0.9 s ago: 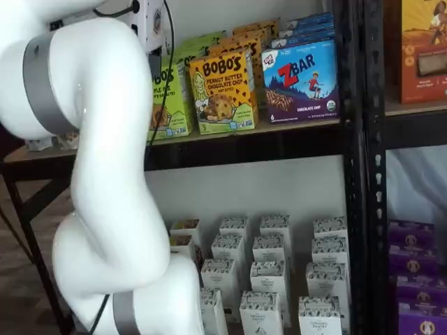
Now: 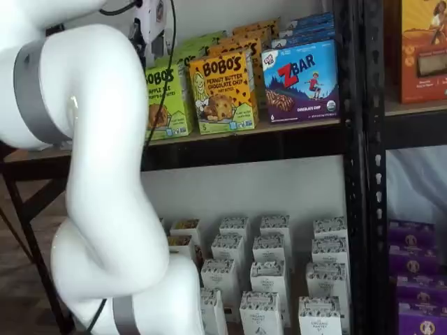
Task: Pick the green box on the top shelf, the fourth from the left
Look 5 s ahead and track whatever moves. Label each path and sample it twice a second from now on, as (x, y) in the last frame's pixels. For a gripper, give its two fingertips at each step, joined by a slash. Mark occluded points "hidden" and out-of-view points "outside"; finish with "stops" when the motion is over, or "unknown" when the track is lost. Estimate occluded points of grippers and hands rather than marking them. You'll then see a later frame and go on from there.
white gripper with black fingers: (141, 68)/(159, 59) (149, 69)/(167, 53) (157, 70)/(172, 52) (161, 73)/(174, 58) (164, 80)/(176, 64) (168, 86)/(178, 70) (168, 89)/(178, 75) (168, 91)/(177, 79) (168, 91)/(175, 81) (168, 91)/(174, 83) (168, 91)/(173, 85)

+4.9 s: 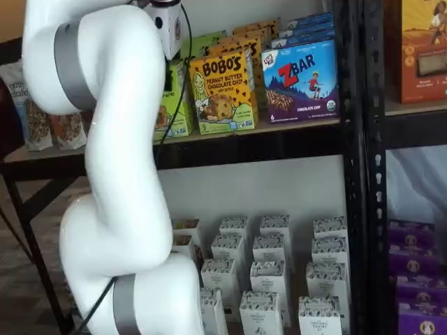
white gripper with black fingers: (168, 91)/(173, 85) (168, 91)/(173, 86) (168, 91)/(172, 87) (168, 90)/(173, 85) (167, 88)/(172, 83) (164, 85)/(170, 81) (160, 81)/(166, 77) (155, 78)/(162, 73) (153, 75)/(160, 70) (152, 74)/(158, 69) (150, 72)/(157, 67)

